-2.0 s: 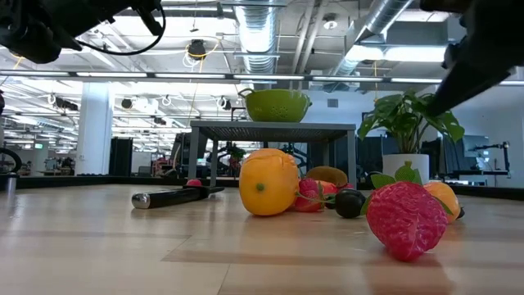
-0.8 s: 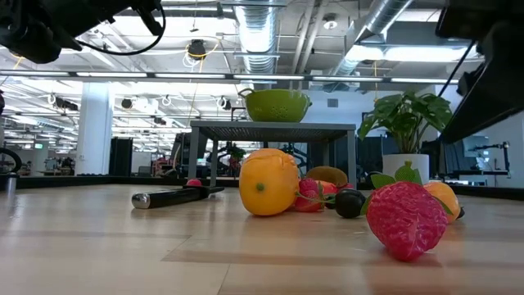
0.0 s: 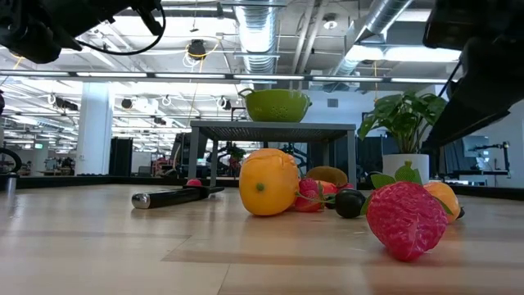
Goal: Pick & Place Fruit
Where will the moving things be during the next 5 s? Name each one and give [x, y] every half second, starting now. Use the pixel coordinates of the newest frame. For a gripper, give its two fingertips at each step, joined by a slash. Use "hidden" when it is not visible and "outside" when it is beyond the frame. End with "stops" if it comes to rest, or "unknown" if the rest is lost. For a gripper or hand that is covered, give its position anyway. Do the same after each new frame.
robot's right gripper: [434, 138]/[430, 147] [440, 207]/[436, 204] [413, 199]/[412, 198] [417, 204]/[415, 203] [426, 210]/[424, 208] [415, 185]/[412, 185] [288, 38]/[290, 41] [273, 65]/[277, 65] [283, 82]/[288, 83] [277, 74]/[287, 78] [262, 43]/[269, 50]

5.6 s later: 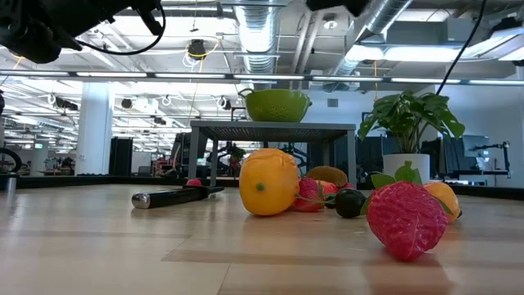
dark round plum: [350, 203] [350, 203] [350, 203] [350, 203] [345, 204] [337, 171] [291, 79] [285, 70] [293, 84] hidden hidden
robot's right gripper: outside/[312, 7] [351, 49]/[345, 60] [360, 149]/[353, 150] [356, 218]/[351, 206] [343, 213]/[341, 207] [338, 179]/[334, 176] [265, 28]/[267, 30] [281, 77]/[285, 77] [289, 87]/[294, 88] [284, 85]/[294, 88] [306, 106]/[308, 111]

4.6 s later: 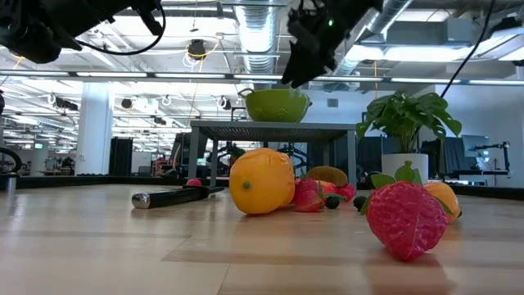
small leafy strawberry: [309, 201] [309, 201] [309, 201] [309, 201] [309, 201] [306, 198] [308, 184] [302, 154] [290, 110] [279, 73] hidden
robot's right gripper: [283, 83]/[292, 87] [314, 107]/[315, 113] [343, 125]/[339, 132] [333, 182]/[330, 178] [331, 181]/[330, 179] [325, 213]/[323, 207] [326, 207]/[326, 207] [305, 118]/[305, 118] [273, 54]/[273, 54] [286, 81]/[286, 81] [288, 86]/[291, 86]

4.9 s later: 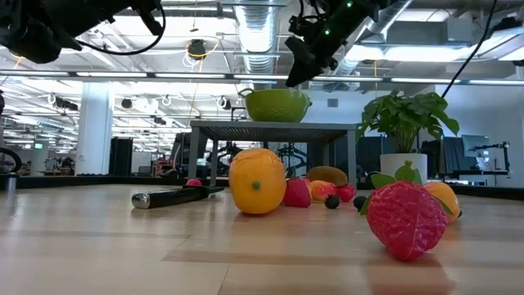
orange-red peach: [435, 204] [435, 204] [435, 204] [435, 204] [435, 204] [435, 204] [435, 204] [435, 204] [435, 204] [435, 204] [449, 205]
robot's right gripper: [288, 86]/[290, 86] [276, 63]/[284, 66] outside [277, 56]/[281, 61] [319, 102]/[320, 99] [361, 132]/[363, 134] [377, 145]/[376, 151] [384, 170]/[384, 175] [383, 219]/[384, 217] [385, 211]/[385, 211] [318, 114]/[317, 117]

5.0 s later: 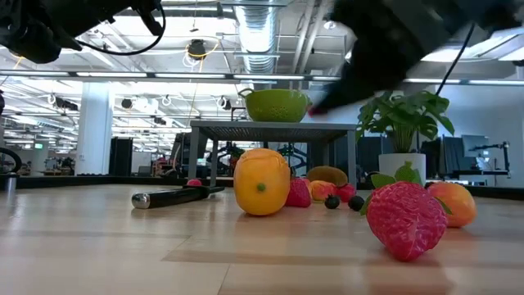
orange-red peach: [449, 205] [462, 206] stops
robot's right gripper: [318, 114]/[317, 117] [258, 21]/[262, 23] [286, 83]/[291, 83] [292, 96]/[296, 96] [289, 95]/[299, 96] [311, 95]/[317, 97] [332, 73]/[330, 82] [345, 161]/[343, 156] [353, 191]/[351, 181] [360, 213]/[359, 204] [359, 217]/[358, 210]

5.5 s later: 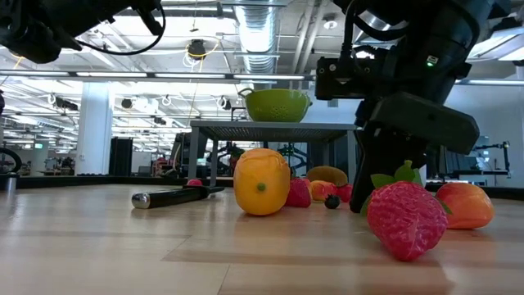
robot's right gripper: [359, 216]/[359, 213] [339, 145]/[338, 145] [267, 9]/[268, 11] [275, 62]/[277, 62] [279, 86]/[281, 87] [284, 94]/[289, 96] [271, 82]/[283, 86] [260, 67]/[270, 72] [276, 76]/[282, 84] [293, 72]/[299, 83] [329, 96]/[334, 108]

